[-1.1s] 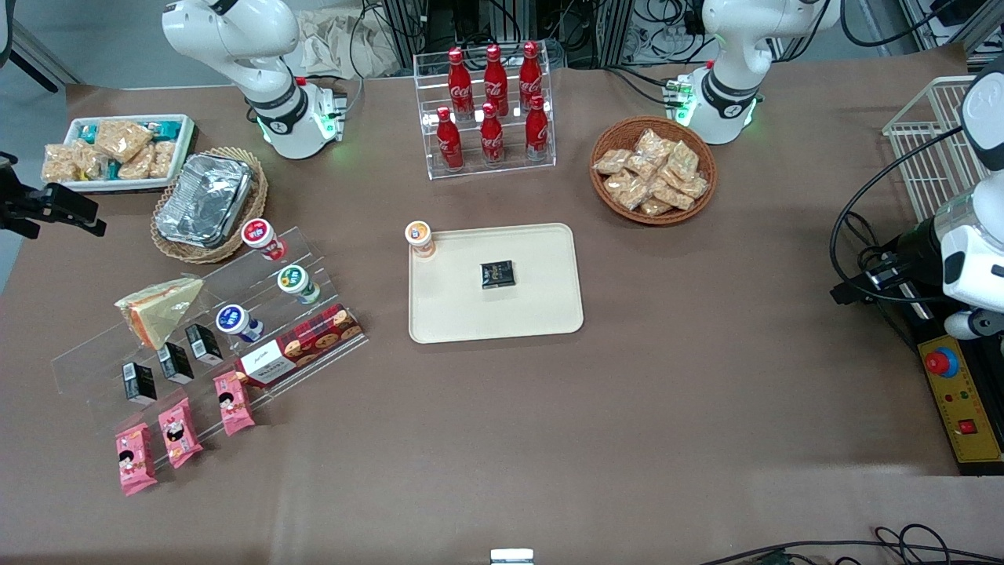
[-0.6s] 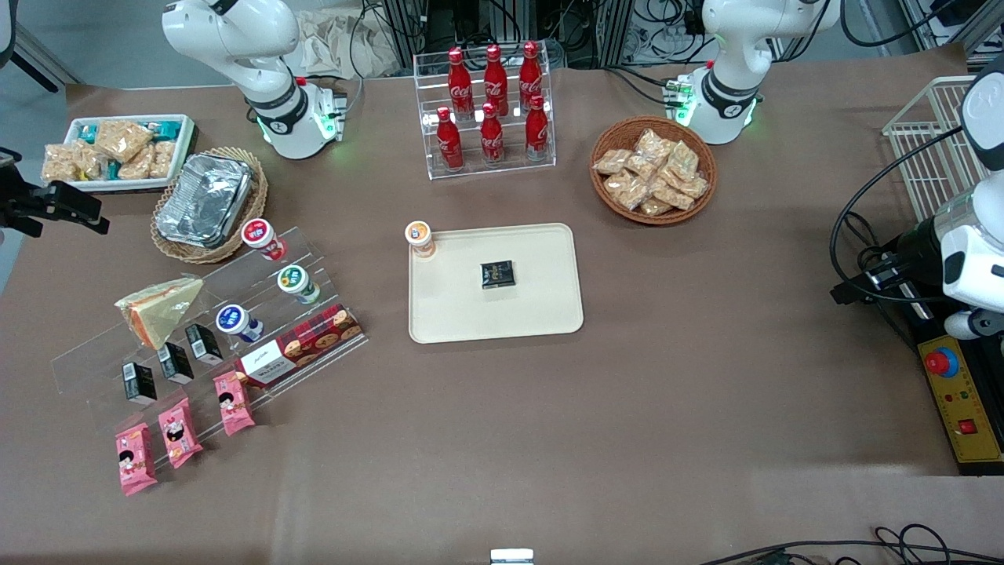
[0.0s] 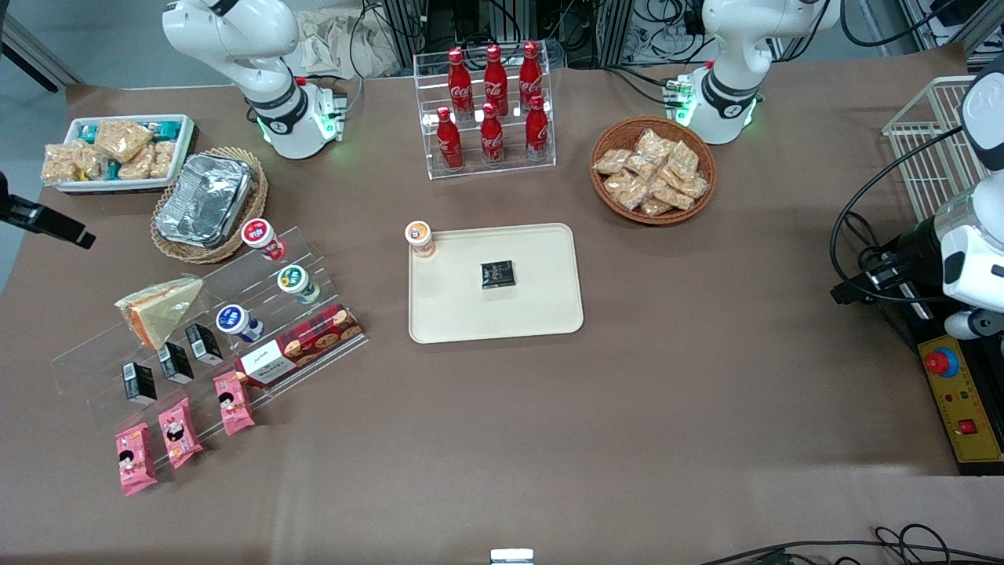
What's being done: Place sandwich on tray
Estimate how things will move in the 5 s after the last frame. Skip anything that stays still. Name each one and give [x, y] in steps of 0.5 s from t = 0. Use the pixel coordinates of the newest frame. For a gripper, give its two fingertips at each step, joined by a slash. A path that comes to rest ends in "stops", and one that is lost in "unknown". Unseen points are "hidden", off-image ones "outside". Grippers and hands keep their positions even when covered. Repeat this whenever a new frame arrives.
wrapped triangular sandwich: [158, 309] [158, 309] [158, 309] [157, 308] [152, 306] [147, 303] [161, 298] [247, 287] [371, 282] [456, 286] [476, 300]
gripper: [37, 227]/[89, 243] [41, 261]/[81, 286] [88, 292]/[121, 317] [115, 298]/[147, 322] [136, 303]/[169, 320] [141, 309]/[159, 315] [140, 290]/[153, 290] [231, 277]/[245, 273] [359, 273]/[370, 266] [446, 285]/[452, 277] [482, 303]/[484, 295]

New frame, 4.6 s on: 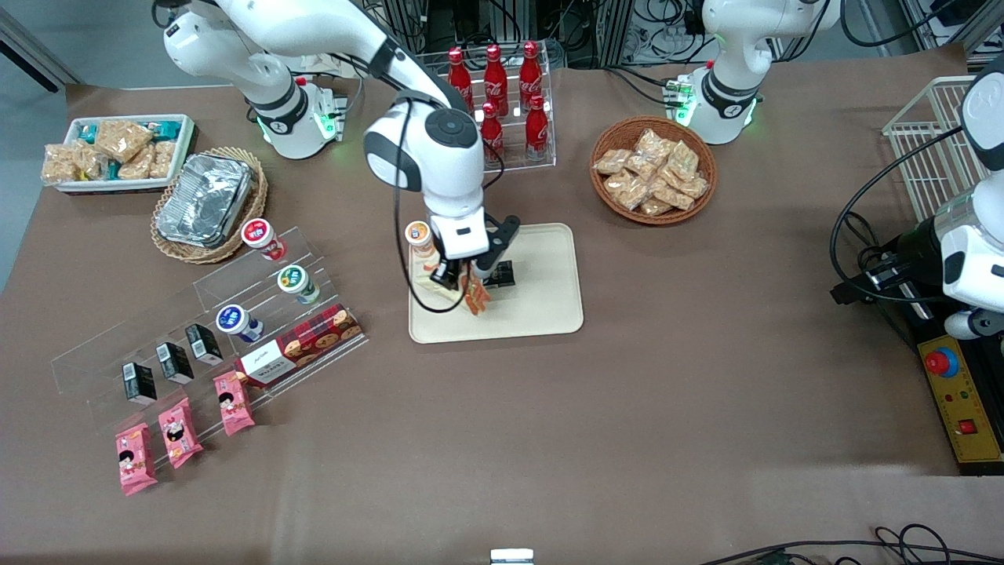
wrapped triangular sandwich: [466, 287] [478, 303] [486, 304] [494, 304] stops
gripper: [455, 289]/[460, 281] [485, 305]/[487, 297] [495, 309]/[495, 301] [500, 313]/[497, 288] [503, 321]/[501, 287] [471, 301]/[480, 263] [425, 252]/[456, 223] [380, 223]/[430, 213] [345, 212]/[401, 218] [275, 234]/[334, 238] [147, 244]/[210, 253]

